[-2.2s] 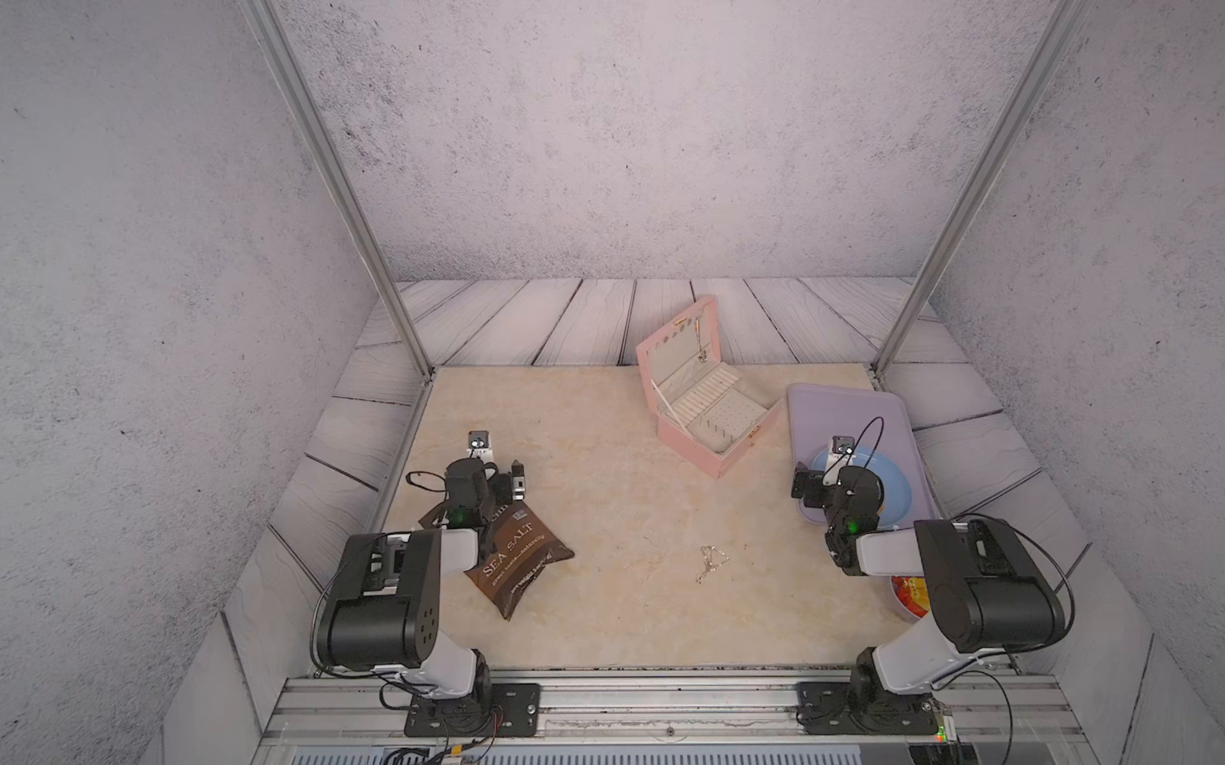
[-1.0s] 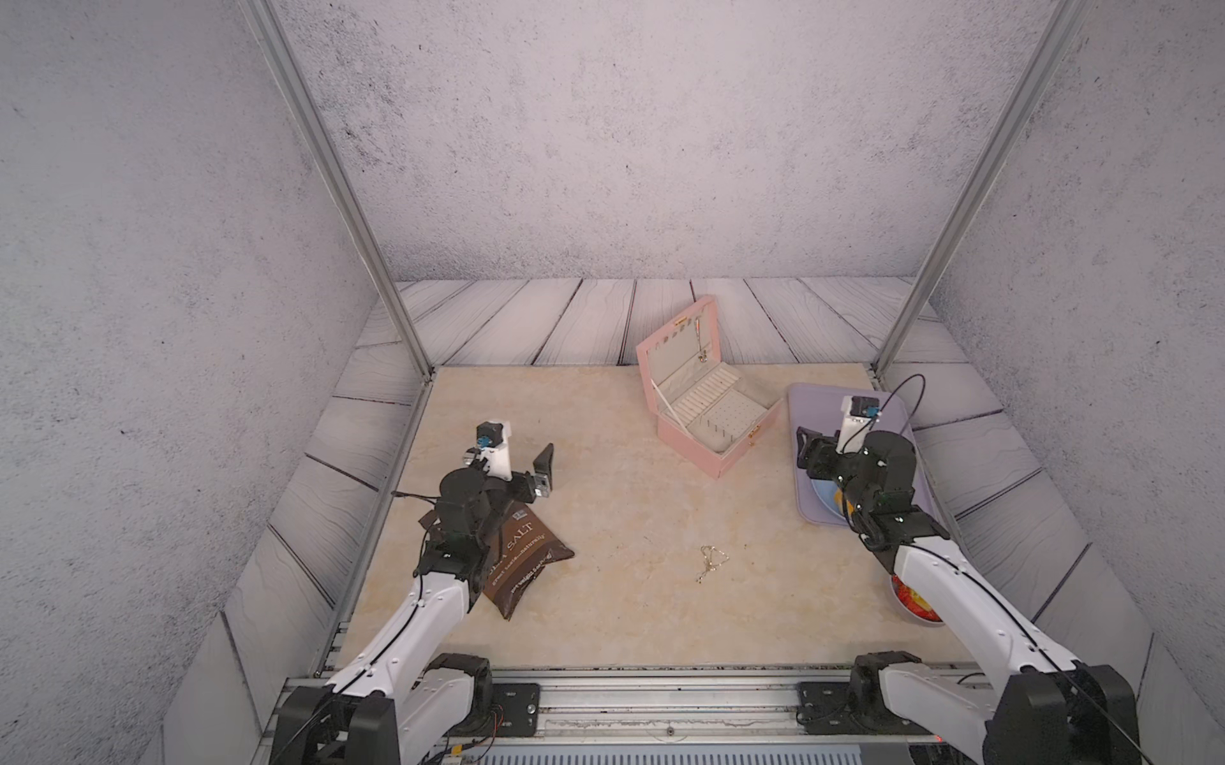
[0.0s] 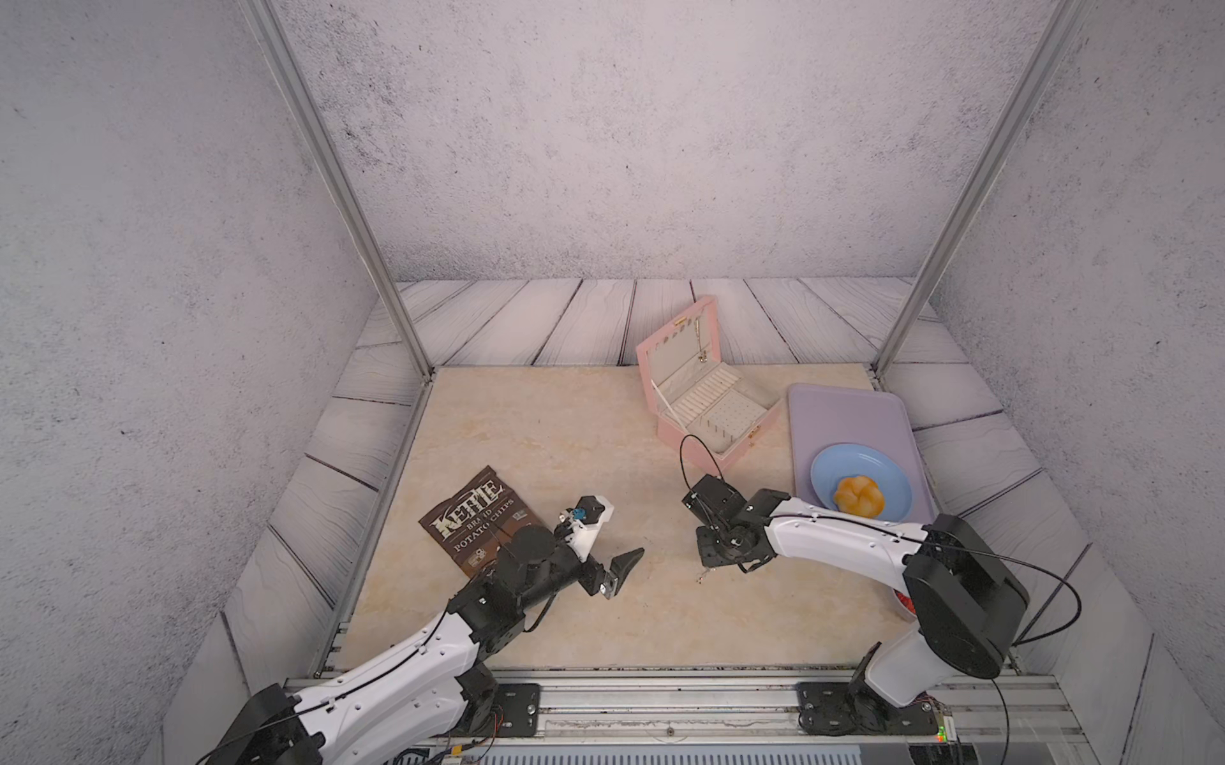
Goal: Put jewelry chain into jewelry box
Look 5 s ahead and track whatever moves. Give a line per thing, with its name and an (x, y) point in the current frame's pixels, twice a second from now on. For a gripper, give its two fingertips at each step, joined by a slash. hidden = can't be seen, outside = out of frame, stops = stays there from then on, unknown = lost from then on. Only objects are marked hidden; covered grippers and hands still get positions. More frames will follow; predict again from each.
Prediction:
robot's left gripper: (606, 515)/(642, 551) (607, 517)/(642, 553) (610, 519)/(644, 557) (612, 520)/(645, 559) (633, 523)/(663, 562) (675, 524)/(697, 556) (705, 522)/(718, 546) (710, 536)/(719, 551) (712, 535)/(721, 549) (718, 545)/(719, 547) (708, 549)/(710, 551)
robot's right gripper: (710, 551)/(727, 548) (706, 549)/(719, 547) (705, 546)/(712, 545) (710, 545)/(710, 545) (722, 538)/(722, 538) (722, 527)/(722, 527) (724, 521)/(724, 521) (727, 516)/(727, 516) (730, 504)/(730, 504) (733, 495)/(733, 495) (736, 523)/(739, 522)

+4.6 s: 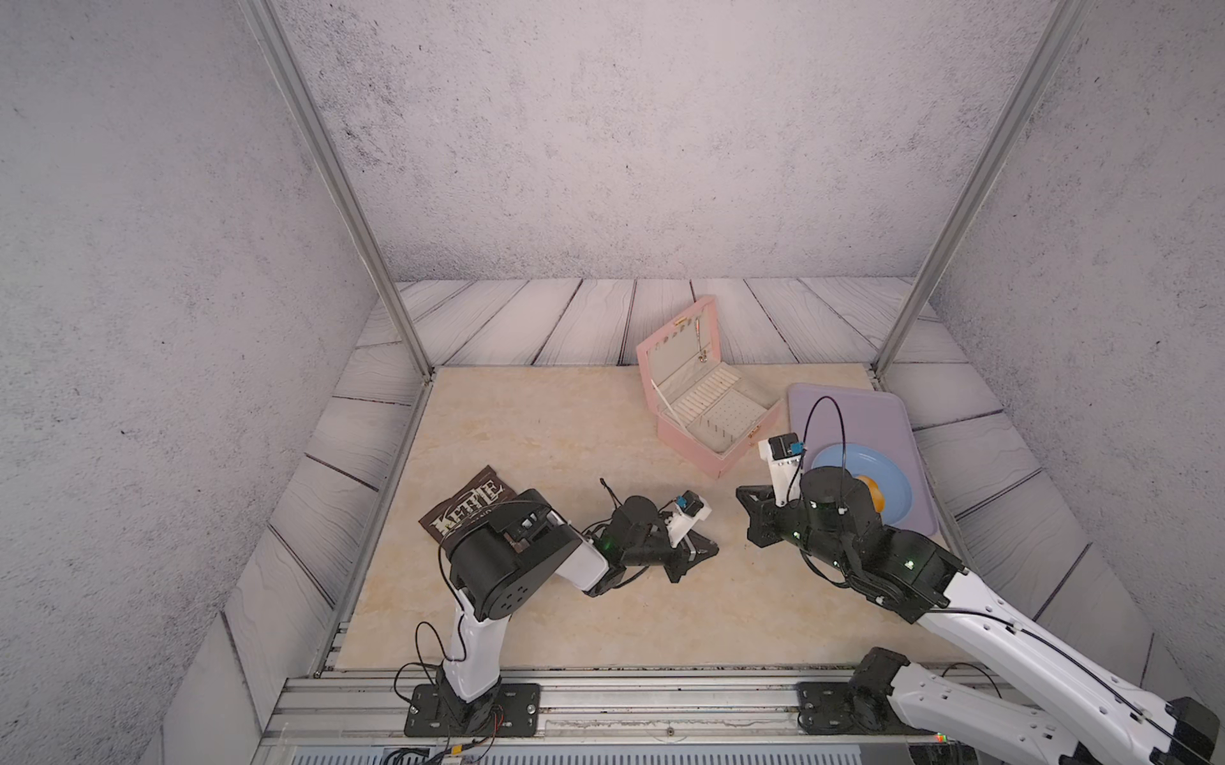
robot's left gripper: (716, 548)/(717, 550) (706, 547)/(708, 549) (706, 538)/(707, 539) (711, 540)/(713, 541) (716, 544)/(717, 546) (709, 537)/(715, 545) (663, 533)/(682, 549) (685, 526)/(701, 551) (710, 534)/(719, 553) (720, 545)/(727, 560) (723, 552)/(725, 556)
robot's right gripper: (738, 491)/(738, 491) (731, 539)/(739, 537) (707, 573)/(718, 556) (702, 562)/(710, 542) (699, 557)/(704, 545) (710, 541)/(710, 541) (717, 525)/(717, 525) (723, 512)/(723, 512) (728, 507)/(728, 507) (737, 501)/(737, 501) (738, 499)/(738, 499)

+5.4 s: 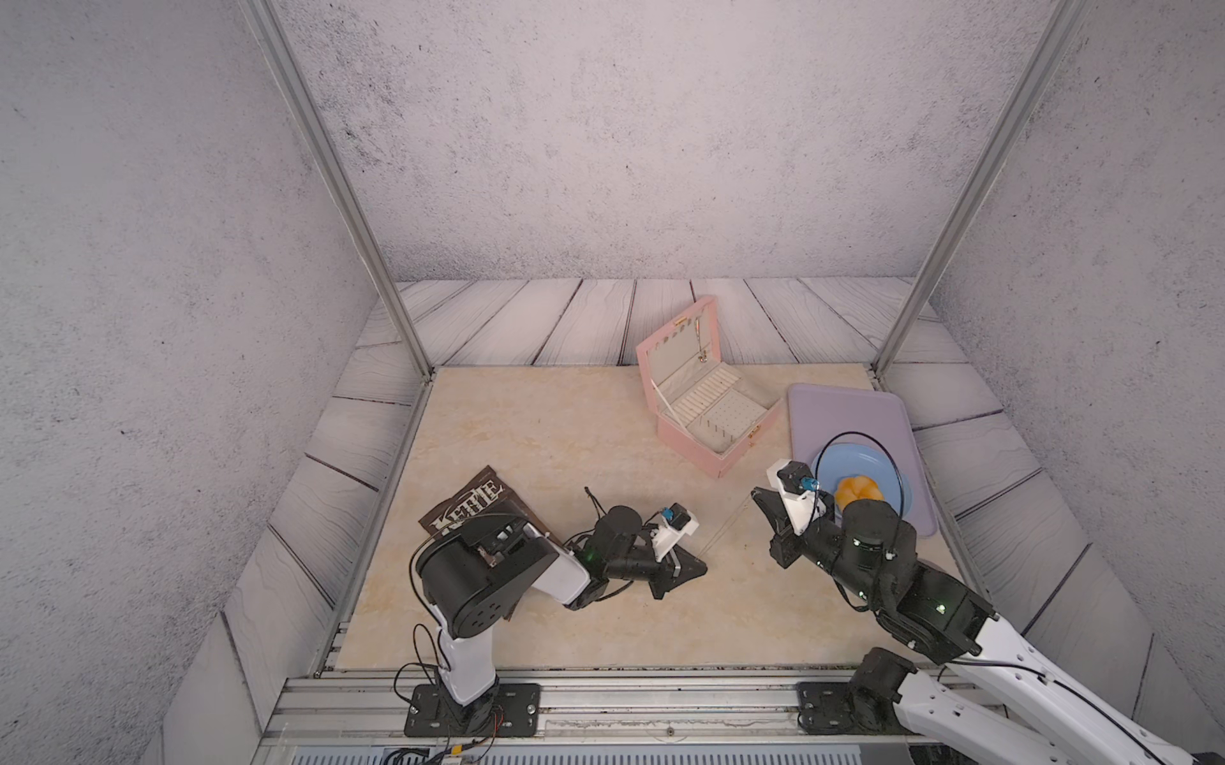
thin jewelry chain: hidden (695, 564) (697, 568) (699, 572) (702, 572) (706, 567) (714, 560) (716, 551) stops
robot's left gripper: (705, 567)/(706, 569) (692, 542)/(694, 544) (701, 549)/(703, 551) (713, 547)/(714, 549) (720, 547)/(722, 549) (720, 544)/(721, 547) (711, 549)/(713, 552) (705, 556)/(707, 558) (709, 559)/(711, 561) (703, 563)/(713, 572) (681, 524)/(707, 540)
robot's right gripper: (753, 492)/(753, 492) (741, 547)/(741, 547) (720, 567)/(741, 555) (707, 570)/(719, 551) (700, 566)/(708, 552) (702, 557)/(704, 553) (718, 542)/(718, 542) (728, 528)/(728, 528) (728, 522)/(728, 522) (723, 524)/(723, 524) (736, 523)/(736, 523)

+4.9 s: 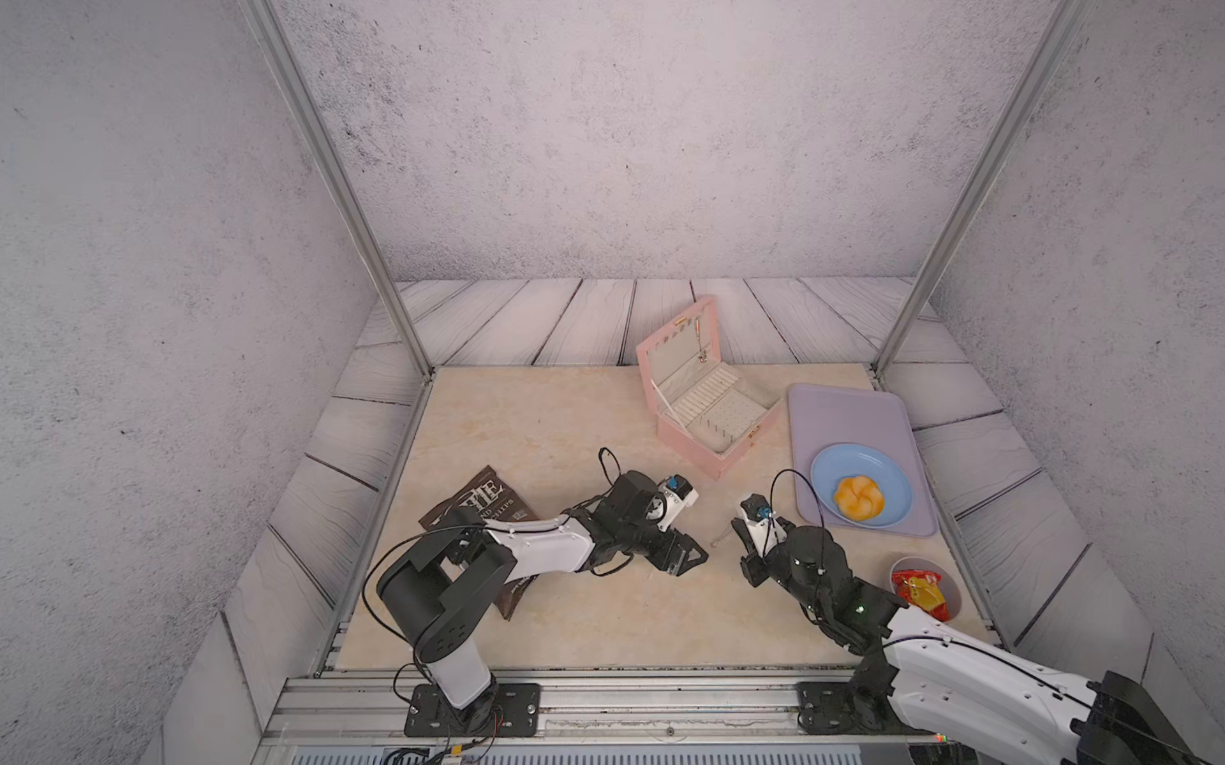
thin jewelry chain: (720, 547) (724, 546) (728, 544) (732, 544) (736, 546) (736, 544) (734, 538) (732, 535) (720, 529) stops
pink jewelry box: (706, 390) (706, 390) (706, 390) (704, 393) (692, 409) (681, 432) (672, 465) (668, 492) stops
robot's left gripper: (684, 539)/(707, 557) (671, 467)/(705, 464) (671, 455)/(706, 437) (669, 459)/(705, 442) (639, 466)/(668, 458) (626, 468)/(630, 467) (606, 513)/(611, 513) (572, 525)/(605, 529) (634, 463)/(653, 488) (678, 425)/(691, 449) (674, 413)/(690, 435)
robot's right gripper: (734, 523)/(734, 523) (739, 523)/(739, 523) (740, 521)/(740, 521) (742, 519)/(742, 519) (744, 520)/(744, 520) (740, 523)/(740, 523) (739, 512)/(739, 512) (738, 512)/(738, 512) (725, 503)/(725, 503) (728, 495)/(728, 495) (731, 494)/(731, 494)

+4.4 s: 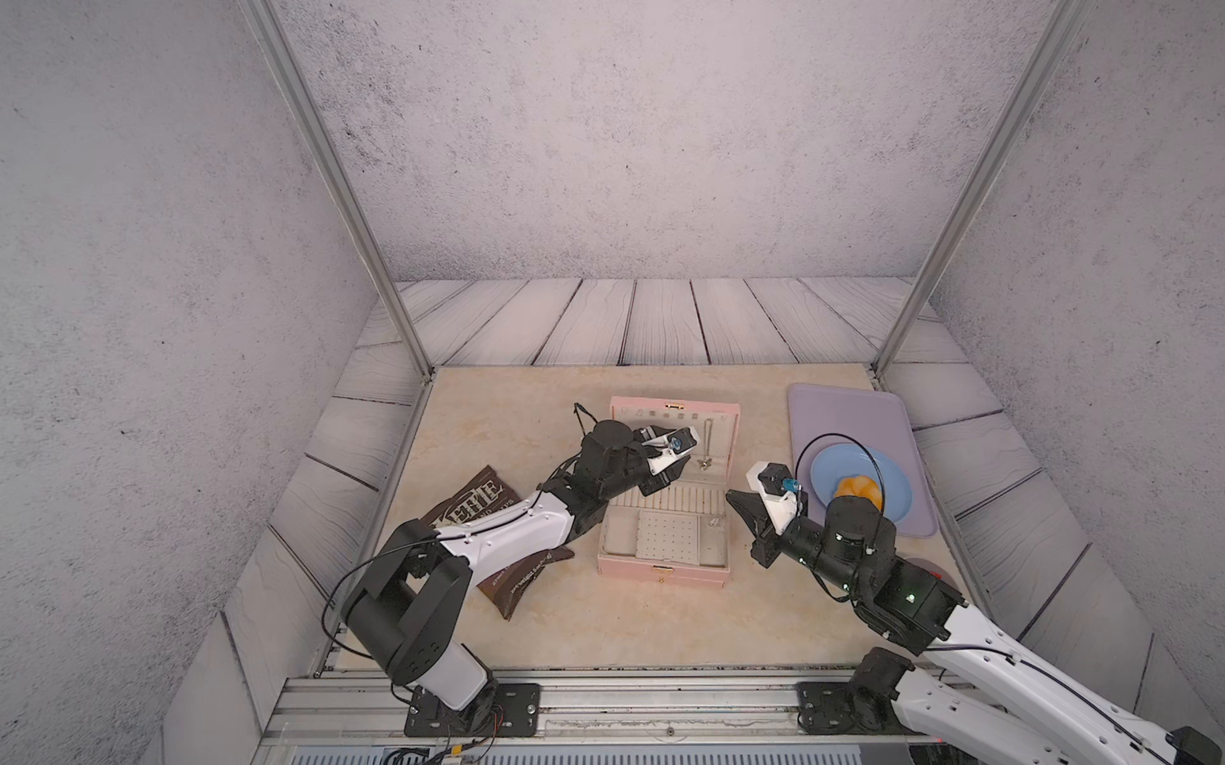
thin jewelry chain: (722, 520) (724, 521) (725, 522) (725, 522) (725, 522) (723, 521) (706, 507) (683, 492) (681, 492) (680, 486) (678, 481)
robot's left gripper: (674, 432)/(687, 456) (674, 415)/(689, 438) (679, 408)/(696, 432) (685, 419)/(691, 437) (682, 425)/(684, 435) (680, 424)/(685, 451) (646, 444)/(666, 474) (663, 456)/(680, 475) (671, 457)/(681, 468) (677, 467)/(683, 473) (671, 460)/(672, 461)
robot's right gripper: (727, 496)/(727, 496) (731, 494)/(731, 494) (730, 497)/(730, 497) (732, 499)/(732, 499) (732, 499)/(732, 499) (732, 499)/(732, 499) (711, 480)/(711, 480) (685, 465)/(685, 465) stops

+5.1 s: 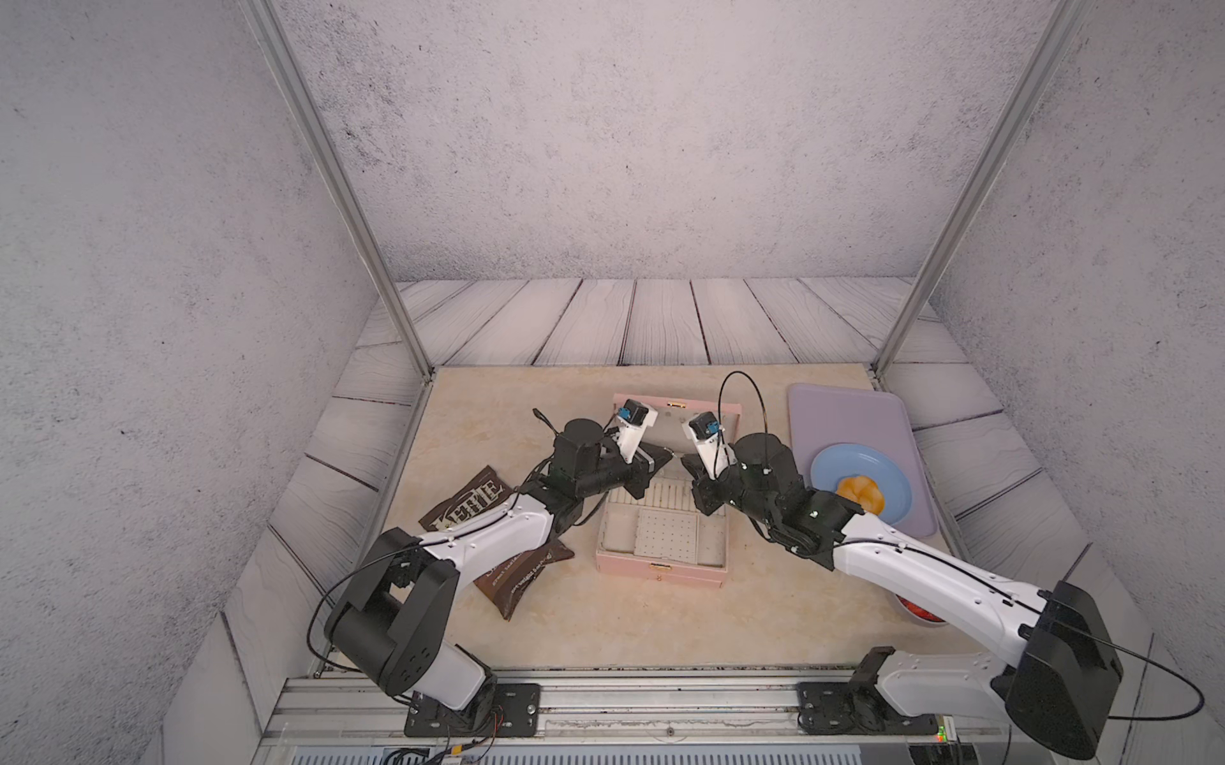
thin jewelry chain: (678, 480) (677, 463) (676, 446) stops
robot's left gripper: (670, 452)/(670, 453) (662, 431)/(663, 431) (673, 423)/(674, 423) (675, 424)/(676, 424) (676, 421)/(677, 421) (674, 416)/(675, 416) (675, 422)/(675, 422) (676, 423)/(677, 423) (675, 423)/(676, 423) (672, 424)/(680, 424) (663, 427)/(674, 428)
robot's right gripper: (683, 460)/(683, 460) (680, 443)/(680, 443) (689, 423)/(689, 423) (691, 426)/(691, 426) (687, 424)/(687, 424) (687, 424)/(687, 424) (689, 425)/(689, 425) (689, 426)/(689, 426) (685, 421)/(685, 421) (684, 423)/(689, 423) (694, 428)/(703, 427)

